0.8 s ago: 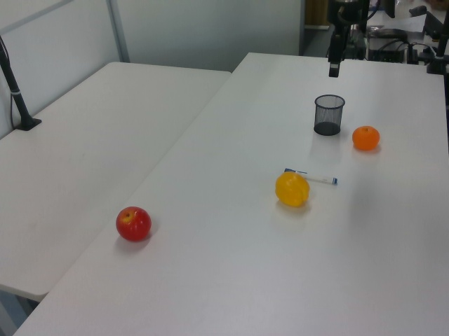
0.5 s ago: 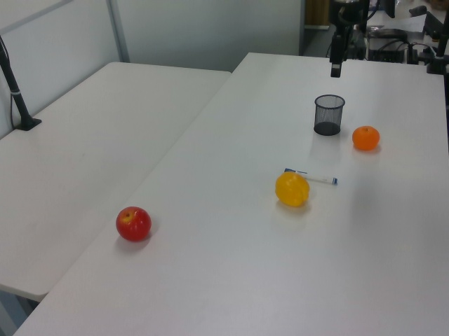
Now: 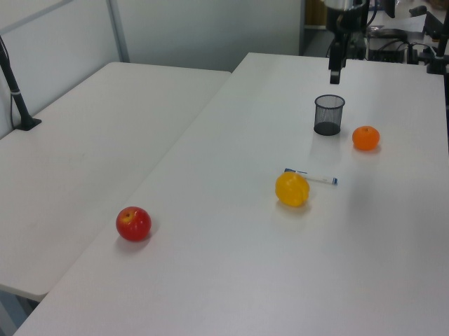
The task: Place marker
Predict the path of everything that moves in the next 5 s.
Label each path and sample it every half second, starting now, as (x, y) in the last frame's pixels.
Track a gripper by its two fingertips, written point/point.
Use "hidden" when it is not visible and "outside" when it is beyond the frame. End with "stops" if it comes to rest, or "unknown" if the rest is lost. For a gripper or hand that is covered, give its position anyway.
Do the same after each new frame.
white marker with blue cap: (311, 176) (311, 176) (311, 176) (311, 176) (311, 176) (311, 176) (311, 176) (309, 172) (308, 144) (312, 108) (317, 77)
gripper: (340, 69)/(333, 84) (328, 101)/(323, 117) (318, 128)/(313, 145) (309, 149)/(303, 167) (302, 163)/(297, 176) (300, 170)/(297, 177) (299, 172)/(298, 177) (298, 171)/(297, 175) (297, 146)/(295, 149) (302, 97)/(300, 99) (308, 71)/(305, 73)

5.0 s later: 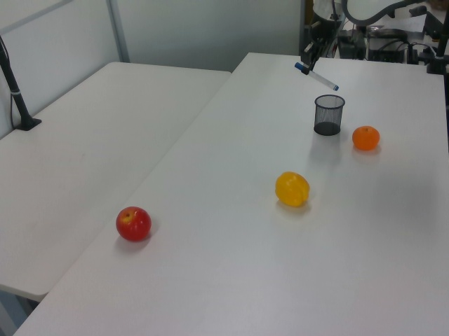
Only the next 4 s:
white marker with blue cap: (316, 76) (315, 78) (318, 83) (319, 92) (323, 102) (326, 109) stops
gripper: (308, 71)/(305, 73) (307, 72)/(304, 74) (310, 77)/(307, 79) (311, 86)/(309, 88) (313, 86)/(307, 90) (318, 79)/(303, 90) (302, 79)/(288, 91) (306, 79)/(295, 95) (332, 59)/(325, 76)

